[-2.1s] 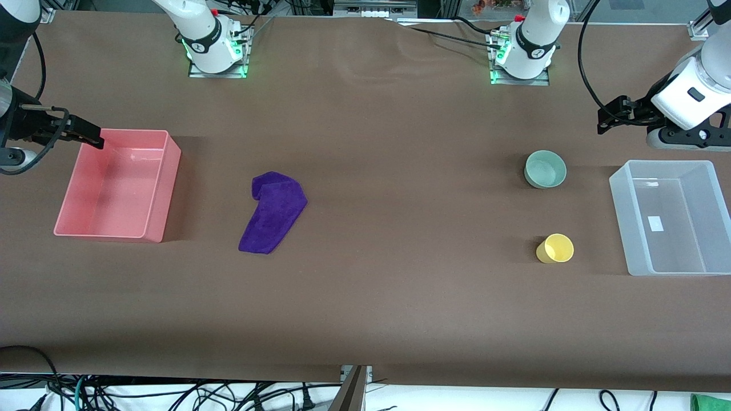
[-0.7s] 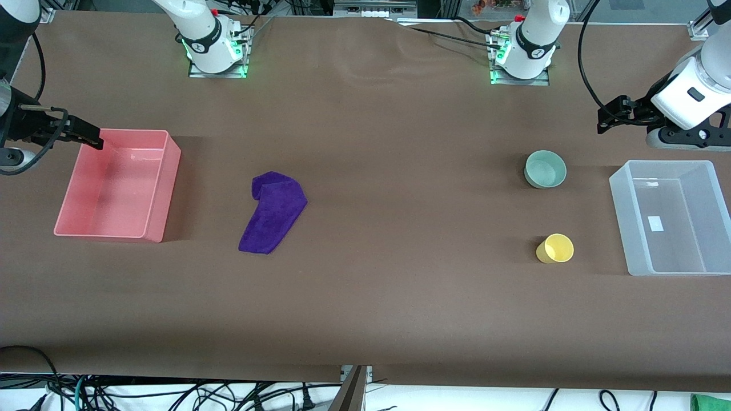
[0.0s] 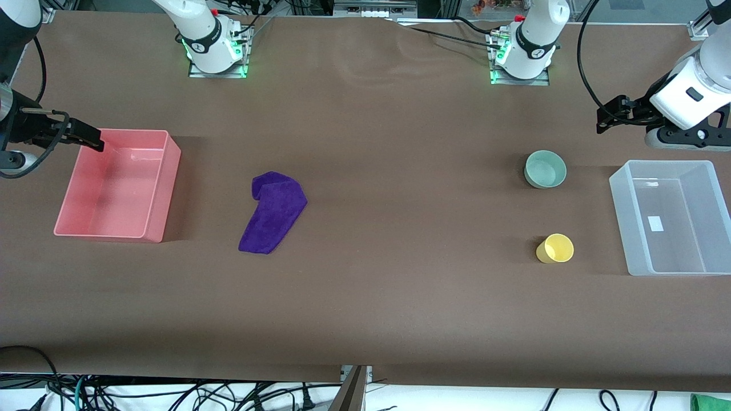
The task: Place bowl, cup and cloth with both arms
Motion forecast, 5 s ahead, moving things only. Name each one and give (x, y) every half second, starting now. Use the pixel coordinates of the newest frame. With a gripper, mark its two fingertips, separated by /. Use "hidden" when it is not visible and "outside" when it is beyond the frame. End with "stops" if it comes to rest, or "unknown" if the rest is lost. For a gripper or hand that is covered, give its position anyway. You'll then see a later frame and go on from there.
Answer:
purple cloth: (273, 211) (273, 211) (273, 211) (273, 211) (273, 211) (273, 211) (273, 211) (273, 211) (269, 211) (261, 213) (213, 207)
green bowl: (545, 169) (545, 169) (545, 169) (545, 169) (545, 169) (542, 172) (563, 170) (609, 166) (688, 183) (702, 204) (676, 211)
robot's left gripper: (599, 129)/(645, 131) (598, 127)/(643, 129) (581, 138)/(620, 142) (573, 159)/(601, 170) (553, 170)/(571, 178) (554, 176)/(562, 179) (560, 180)/(561, 180) (634, 172)/(635, 172) (715, 192)/(716, 192) (726, 214)/(727, 214) (680, 225)/(680, 226)
robot's right gripper: (55, 146)/(101, 147) (55, 147)/(100, 148) (55, 149)/(100, 150) (73, 166)/(117, 165) (146, 193)/(182, 190) (202, 197)/(234, 200) (243, 202)/(272, 204) (258, 199)/(285, 201) (268, 200)/(278, 200) (267, 201)/(270, 202) (216, 203)/(219, 203)

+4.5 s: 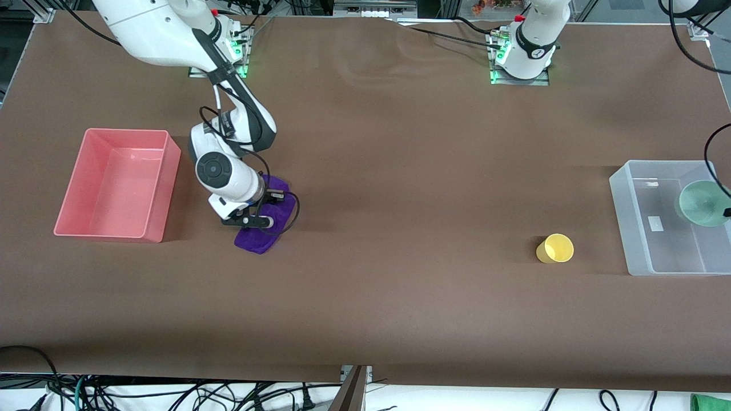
purple cloth: (265, 213) (217, 208) (166, 196) (113, 173) (109, 167) (124, 176) (129, 186) stops
green bowl: (705, 203) (679, 210) (659, 216) stops
yellow cup: (555, 249) (555, 249) (555, 249) (555, 249) (555, 249) (555, 249) (555, 249) (582, 237) (661, 204) (683, 202) (677, 210)
robot's left gripper: (730, 212)/(730, 212) (680, 225)/(681, 226) (675, 226)/(686, 233) (697, 210)/(730, 230) (612, 220)/(641, 233) (567, 247)/(593, 256) (563, 252)/(574, 255) (590, 243)/(591, 243) (691, 202)/(692, 202) (704, 210)/(705, 210) (694, 215)/(695, 216)
robot's right gripper: (269, 201)/(271, 201) (221, 203)/(224, 203) (155, 181)/(158, 180) (97, 159)/(100, 158) (95, 155)/(98, 155) (116, 164)/(118, 163) (124, 173)/(126, 173) (119, 179)/(135, 175) (88, 174)/(120, 165) (60, 181)/(98, 167) (8, 174)/(57, 160)

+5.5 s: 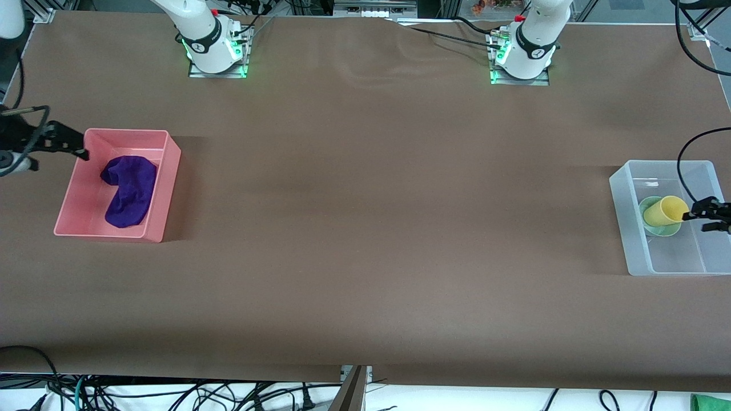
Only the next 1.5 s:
robot's left gripper: (687, 217)/(703, 226) (701, 209)/outside (648, 197)/(693, 201) (595, 157)/(641, 158)
robot's right gripper: (38, 167)/(84, 157) (74, 149)/(119, 145) stops

